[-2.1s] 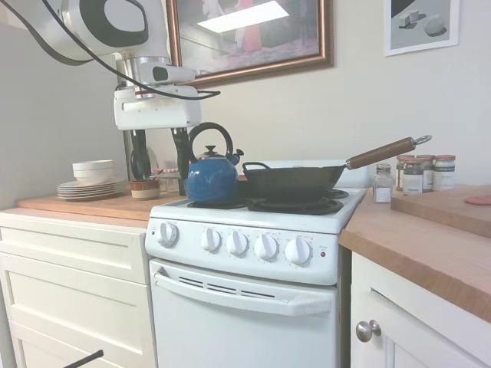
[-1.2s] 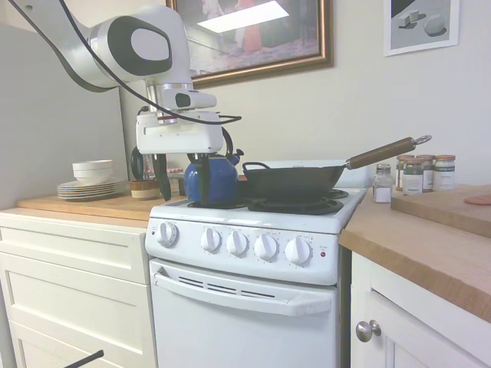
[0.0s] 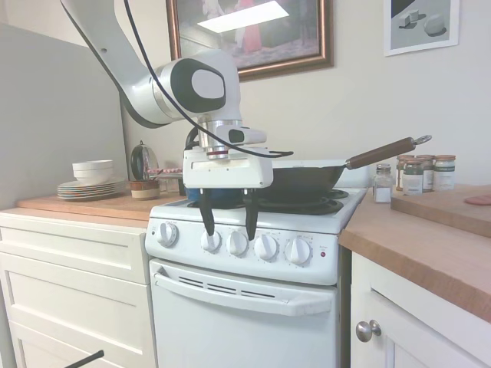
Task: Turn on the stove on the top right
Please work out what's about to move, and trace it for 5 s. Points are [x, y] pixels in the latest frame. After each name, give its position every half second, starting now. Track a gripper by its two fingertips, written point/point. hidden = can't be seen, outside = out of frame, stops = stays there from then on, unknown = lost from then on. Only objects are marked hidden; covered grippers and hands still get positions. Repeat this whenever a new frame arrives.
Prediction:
gripper: [247, 236]/[215, 232] [255, 237]/[223, 234] [250, 236]/[232, 234] [249, 238]/[243, 238] [257, 239]/[256, 239] [269, 242]/[269, 242] [275, 242]/[275, 242] [274, 241]/[274, 241] [271, 241]/[271, 241] [268, 239]/[268, 239] [266, 238]/[266, 238]

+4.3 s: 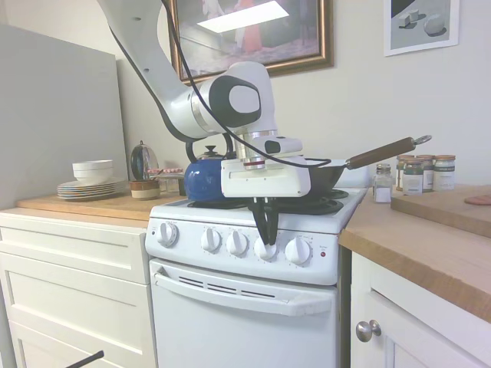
gripper: [269, 240]/[269, 240] [267, 238]/[267, 238] [252, 236]/[252, 236] [253, 238]/[253, 238] [254, 244]/[254, 244] [255, 252]/[255, 252] [257, 255]/[257, 255] [257, 260]/[257, 260] [256, 264]/[256, 264] [255, 265]/[255, 265] [252, 275]/[252, 275]

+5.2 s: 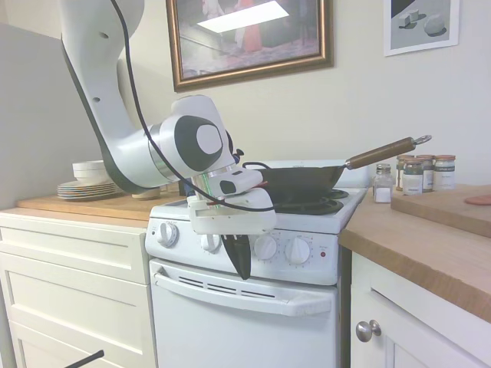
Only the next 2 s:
gripper: [245, 275]/[245, 275] [228, 253]/[228, 253] [214, 240]/[214, 240] [217, 225]/[208, 224] [218, 213]/[199, 211]

